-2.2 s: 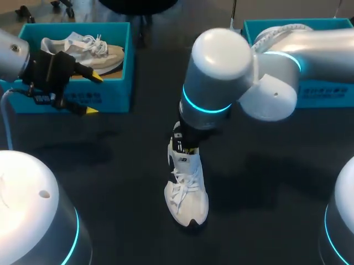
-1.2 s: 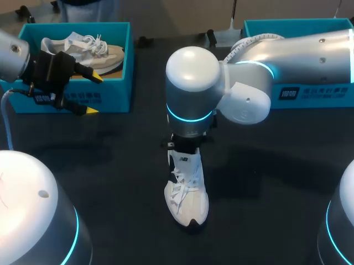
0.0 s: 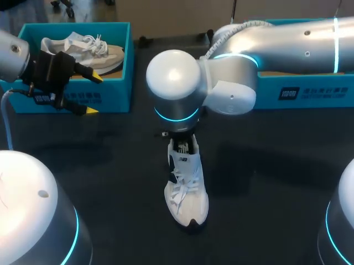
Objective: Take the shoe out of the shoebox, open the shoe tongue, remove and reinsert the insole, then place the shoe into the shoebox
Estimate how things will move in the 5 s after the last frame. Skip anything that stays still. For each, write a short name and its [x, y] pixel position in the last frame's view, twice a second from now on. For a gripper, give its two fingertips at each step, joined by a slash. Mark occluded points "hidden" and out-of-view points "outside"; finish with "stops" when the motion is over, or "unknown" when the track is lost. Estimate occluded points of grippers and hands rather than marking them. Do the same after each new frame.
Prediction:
robot's right gripper: [182, 141]/[182, 141] [185, 145]/[185, 145] [188, 155]/[188, 155] [188, 152]/[188, 152] [185, 148]/[185, 148] [185, 157]/[189, 156] [178, 163]/[203, 159] [175, 164]/[204, 160] [175, 164]/[206, 161] [169, 168]/[200, 165] [179, 166]/[190, 165]

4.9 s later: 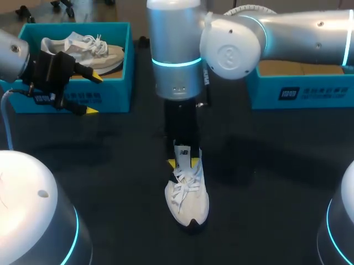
robot's right gripper: [176, 168]/[190, 167] [185, 158]/[193, 157] [187, 152]/[196, 151] [184, 151]/[193, 150] [180, 141]/[195, 133] [172, 141]/[190, 118] [180, 140]/[188, 114] [187, 139]/[190, 114] [188, 142]/[189, 118] [186, 137]/[187, 125] [187, 137]/[188, 132]

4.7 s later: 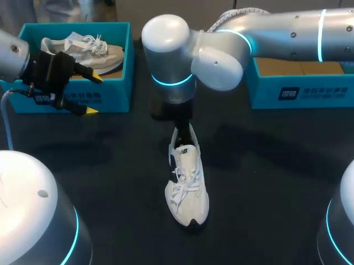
white sneaker with black accents: [187, 177] [186, 173] [189, 161] [198, 139] [193, 130] [195, 126] [223, 103] [252, 80] [280, 68] [288, 65] [292, 61]
robot's right gripper: [187, 138]/[187, 128] [189, 134]/[189, 129] [190, 115]/[190, 111] [198, 91]/[198, 86] [193, 84]/[193, 79] [197, 82]/[197, 77] [209, 63]/[209, 59] [243, 44]/[242, 40] [273, 35]/[272, 31] [275, 36]/[274, 32] [279, 32]/[279, 28]

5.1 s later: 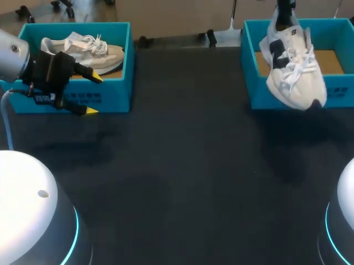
white sneaker with black accents: [293, 60] [321, 45] [336, 38] [343, 37] [345, 37] [347, 35] [349, 34] [352, 38] [352, 42] [341, 41] [326, 36]
robot's right gripper: [283, 29]/[283, 25] [308, 20]/[307, 17] [323, 15]/[322, 12] [331, 15]/[330, 12] [343, 19]/[342, 15] [343, 14]/[342, 11] [343, 14]/[342, 11] outside/[353, 16] outside outside outside

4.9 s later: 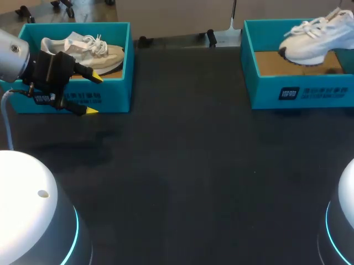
white sneaker with black accents: [327, 36] [325, 33] [323, 31] [322, 33] [320, 42] [317, 51] [314, 60] [312, 67] [309, 72] stops
robot's right gripper: outside outside outside outside outside outside outside [353, 68]/outside [349, 75]/[353, 75] [350, 78]/outside [351, 79]/outside

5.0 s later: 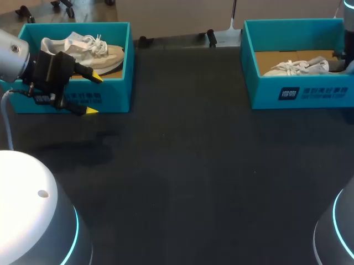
robot's left gripper: [100, 84]/[96, 111] [100, 84]/[96, 111] [100, 84]/[96, 111] [100, 84]/[96, 111] [100, 84]/[96, 111] [100, 84]/[96, 111] [100, 84]/[96, 111] [100, 84]/[96, 111] [93, 73]/[82, 101] [85, 56]/[66, 79] [88, 58]/[64, 77]
robot's right gripper: [351, 79]/outside [347, 81]/outside [346, 77]/outside [341, 69]/outside [337, 58]/outside [336, 55]/outside [334, 51]/outside stops

